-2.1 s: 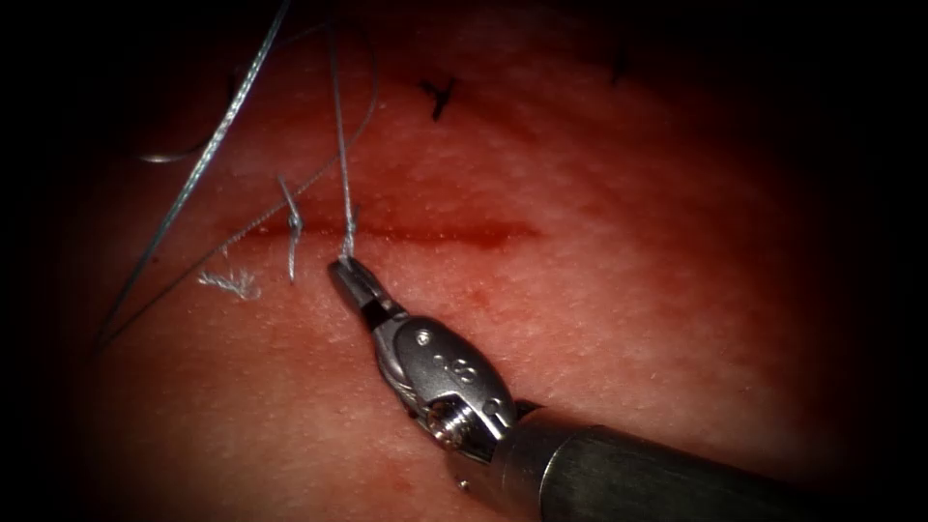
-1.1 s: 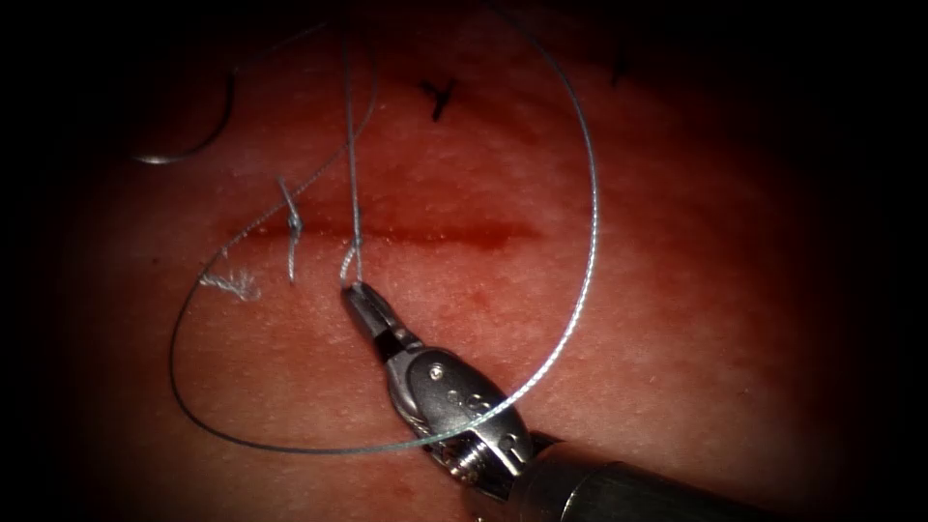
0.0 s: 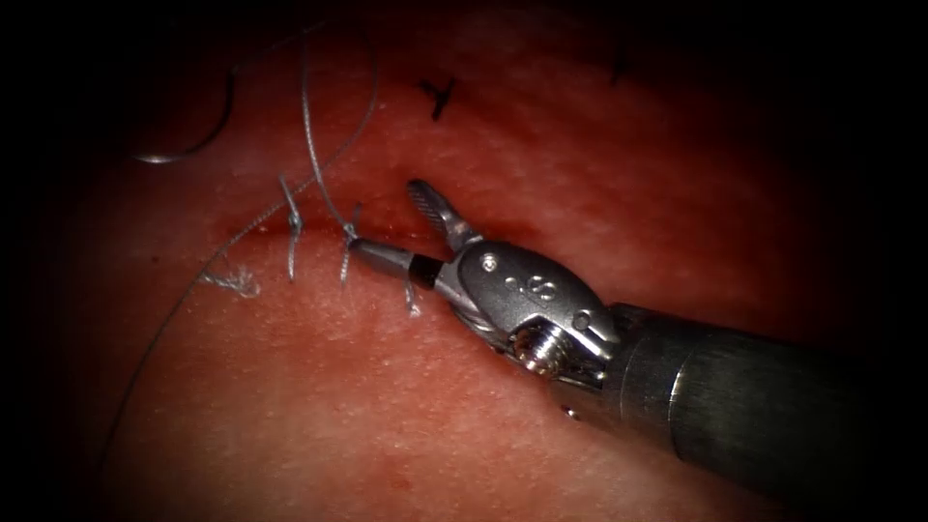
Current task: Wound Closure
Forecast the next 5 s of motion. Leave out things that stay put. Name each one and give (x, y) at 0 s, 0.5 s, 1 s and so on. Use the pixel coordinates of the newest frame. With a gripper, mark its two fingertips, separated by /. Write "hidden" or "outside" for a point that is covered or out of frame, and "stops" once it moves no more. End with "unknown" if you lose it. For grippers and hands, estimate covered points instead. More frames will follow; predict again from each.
left gripper: outside outside (333, 0)/(338, 8) (342, 2)/(343, 22) (280, 67)/(281, 91) (315, 362)/(319, 487) (354, 515)/(326, 520) (338, 322)/(325, 444) (406, 221)/(414, 323) (430, 236)/(426, 312) (445, 259)/(440, 308)
right gripper: (351, 244)/(412, 183) (292, 199)/(347, 139) (260, 187)/(308, 133) (264, 172)/(280, 155) (345, 232)/(403, 167) (510, 231)/(561, 157) (554, 222)/(599, 145) (537, 229)/(582, 149) (521, 234)/(565, 153) (508, 236)/(553, 155) (501, 239)/(546, 157)

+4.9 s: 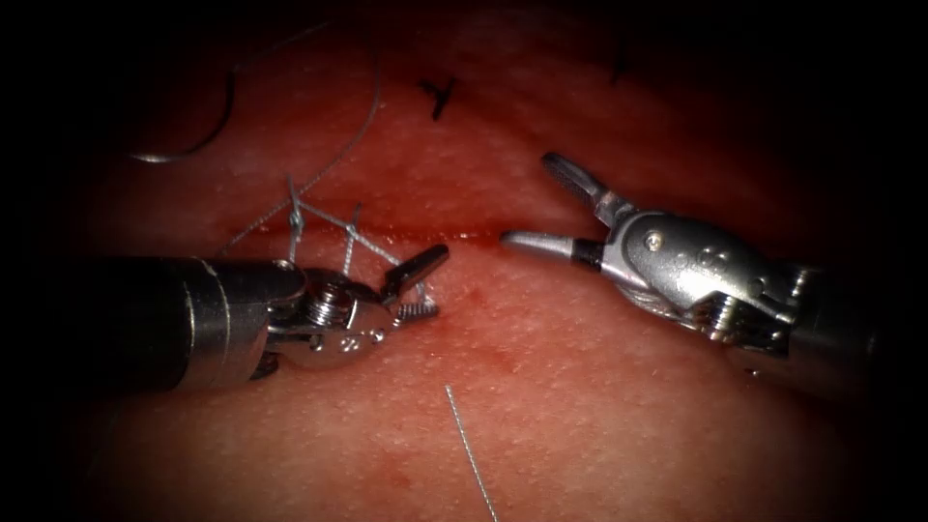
short frayed thread piece: (416, 286) (419, 293) (335, 281) (331, 283) (327, 285) (328, 288) (311, 293) (244, 288) (172, 251) (153, 251) (151, 249)
left gripper: (445, 251)/(438, 309) (445, 291)/(447, 303) (355, 274)/(357, 289) (349, 273)/(351, 287) (343, 271)/(346, 286) (346, 273)/(351, 288) (332, 285)/(336, 298) (264, 287)/(267, 302) (190, 251)/(194, 267) (133, 211)/(154, 295) (131, 177)/(162, 272)
right gripper: (502, 239)/(547, 157) (499, 239)/(544, 158) (441, 293)/(454, 204) (373, 285)/(377, 201) (305, 277)/(301, 197) (254, 276)/(255, 209) (251, 266)/(254, 240) (310, 289)/(319, 202) (372, 312)/(383, 220) (380, 327)/(391, 231) (422, 321)/(439, 229)

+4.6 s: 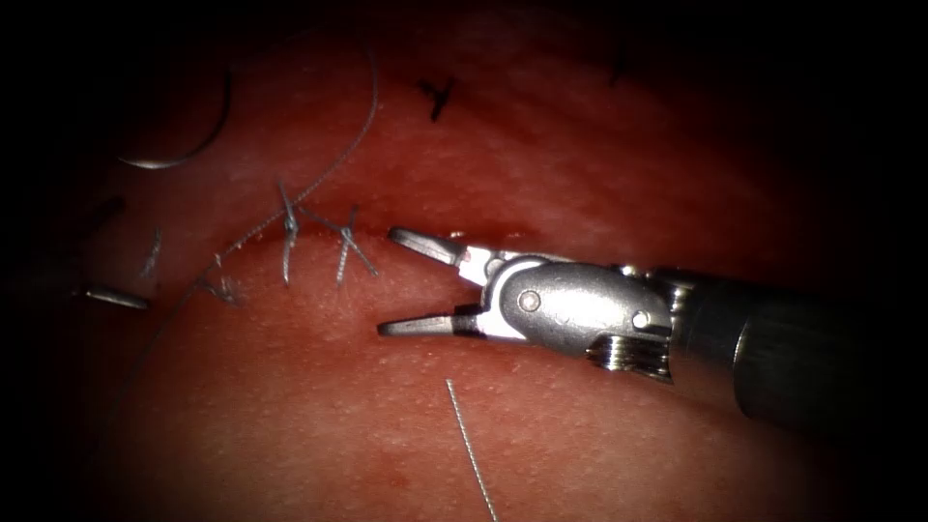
curved suture needle: (194, 144) (197, 142) (200, 141) (199, 144) (190, 152) (199, 148) (241, 166) (323, 218) (420, 259) (462, 290) (464, 302)
long suture thread: (273, 216) (274, 215) (276, 213) (276, 213) (273, 216) (282, 200) (342, 196) (472, 247) (552, 286) (590, 307) (599, 314)
left gripper: (122, 203)/(148, 304) (133, 170)/(166, 264) (145, 138)/(184, 223) (157, 129)/(203, 203) (197, 146)/(207, 187) (199, 151)/(208, 171) (252, 164)/(261, 190) (349, 203)/(359, 235) (441, 244)/(453, 275) (482, 273)/(495, 302) (488, 283)/(501, 313)
right gripper: (378, 329)/(390, 233) (433, 319)/(452, 228) (487, 309)/(513, 222) (474, 312)/(500, 222) (465, 313)/(492, 225) (476, 309)/(504, 220) (518, 321)/(551, 224) (597, 410)/(631, 292) (626, 454)/(655, 360) (574, 344)/(611, 291) (526, 248)/(588, 195)

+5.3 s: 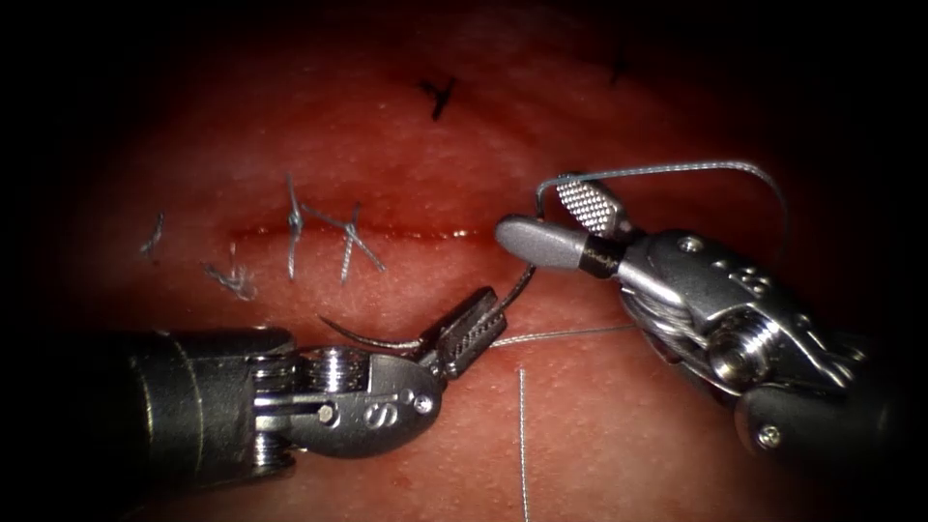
curved suture needle: (465, 310) (498, 323) (515, 333) (492, 329) (453, 323) (432, 325) (423, 319) (428, 312) (420, 315) (413, 297) (411, 315)
long suture thread: (605, 322) (594, 335) (558, 328) (498, 291) (475, 262) (470, 244) (496, 244) (515, 246) (457, 196) (428, 152) (449, 165)
left gripper: (492, 291)/(505, 322) (452, 287)/(496, 423) (424, 267)/(469, 460) (431, 252)/(431, 410) (454, 273)/(438, 390) (449, 315)/(435, 394) (436, 334)/(434, 374) (442, 339)/(442, 361) (473, 361)/(471, 383) (476, 325)/(474, 345) (472, 326)/(471, 346)
right gripper: (497, 229)/(561, 180) (515, 235)/(548, 199) (522, 244)/(534, 214) (499, 255)/(505, 220) (459, 268)/(465, 228) (438, 276)/(443, 236) (420, 313)/(424, 251) (423, 348)/(438, 212) (380, 294)/(431, 165) (374, 296)/(445, 178) (375, 294)/(425, 206)

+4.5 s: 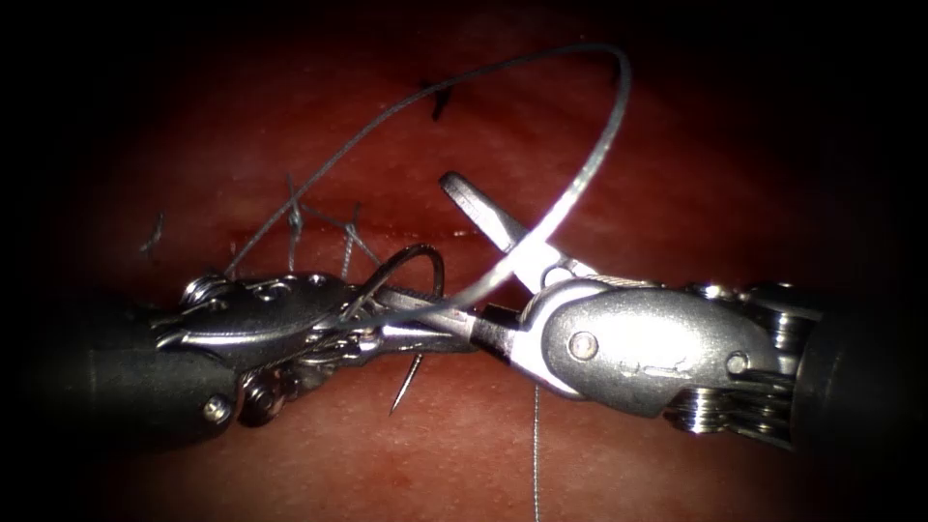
curved suture needle: (413, 297) (411, 315) (409, 334) (414, 335) (448, 269) (483, 203) (478, 162) (439, 162) (428, 168) (416, 164) (407, 174)
long suture thread: (428, 152) (449, 165) (471, 178) (488, 182) (484, 148) (481, 114) (452, 94) (407, 96) (389, 98) (374, 96) (370, 106)
left gripper: (476, 325)/(474, 345) (472, 326)/(471, 346) (469, 327)/(467, 347) (466, 323)/(463, 343) (460, 298)/(461, 319) (454, 273)/(458, 294) (438, 271)/(443, 290) (418, 291)/(421, 304) (415, 295)/(418, 308) stops
right gripper: (374, 296)/(445, 178) (375, 294)/(425, 206) (376, 293)/(405, 234) (384, 279)/(396, 245) (422, 218)/(430, 185) (459, 157)/(465, 126) (455, 122)/(460, 94) (414, 127)/(419, 106) (403, 130)/(405, 112) (393, 125)/(396, 106) (384, 133)/(387, 115)

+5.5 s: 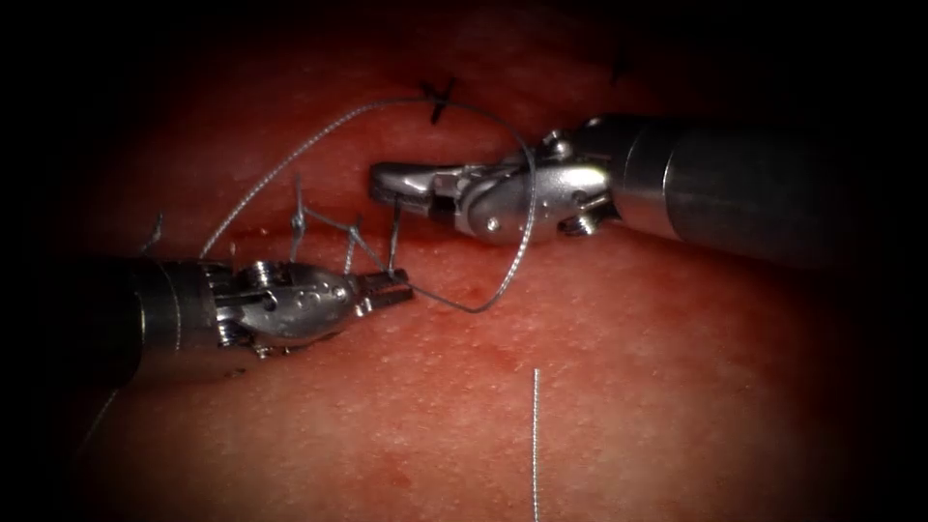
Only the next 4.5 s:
curved suture needle: (396, 222) (406, 228) (416, 235) (422, 225) (419, 202) (410, 171) (404, 167) (398, 163) (401, 198) (406, 247)
long suture thread: (368, 145) (378, 147) (387, 149) (390, 141) (365, 121) (322, 94) (319, 105) (317, 117) (318, 121) (331, 126)
left gripper: (407, 274)/(413, 293) (409, 273)/(414, 292) (410, 271)/(415, 291) (406, 289)/(411, 303) (402, 298)/(406, 310) (399, 302)/(402, 313) (397, 302)/(400, 315) (396, 303)/(399, 316) (395, 303)/(398, 316) (387, 303)/(391, 318)
right gripper: (371, 191)/(373, 173) (381, 198)/(384, 180) (390, 204)/(394, 187) (396, 194)/(401, 177) (391, 171)/(396, 152) (378, 139)/(383, 119) (372, 141)/(376, 124) (365, 142)/(370, 129) (365, 176)/(369, 166) (375, 213)/(379, 202)

